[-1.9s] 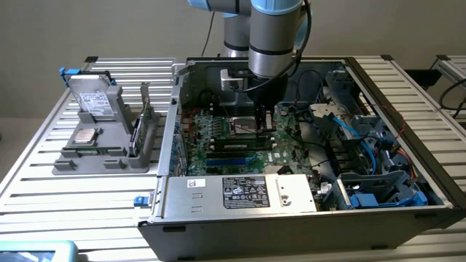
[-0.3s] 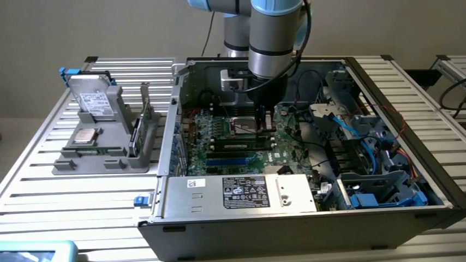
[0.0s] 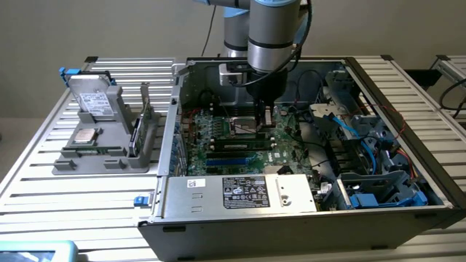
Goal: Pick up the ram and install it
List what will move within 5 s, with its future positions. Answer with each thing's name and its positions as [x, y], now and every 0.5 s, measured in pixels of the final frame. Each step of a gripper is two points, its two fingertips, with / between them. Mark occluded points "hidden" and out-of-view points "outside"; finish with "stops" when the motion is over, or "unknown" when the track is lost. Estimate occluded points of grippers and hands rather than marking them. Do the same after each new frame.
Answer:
gripper: [259, 138]/[259, 138] [251, 138]/[251, 138] [242, 138]/[242, 138] [237, 139]/[237, 139] [236, 138]/[236, 139] [234, 139]/[234, 139] [234, 140]/[234, 140] [234, 141]/[234, 141] [234, 142]/[234, 142] [234, 141]/[234, 142] [237, 137]/[237, 137]

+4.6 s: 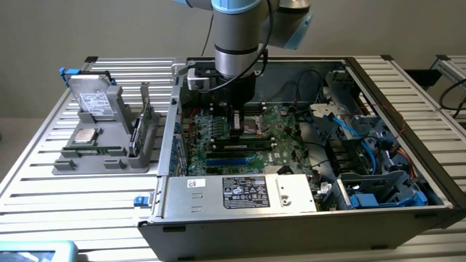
gripper: [234, 140]/[234, 140] [238, 136]/[238, 137] [243, 136]/[243, 136] stops

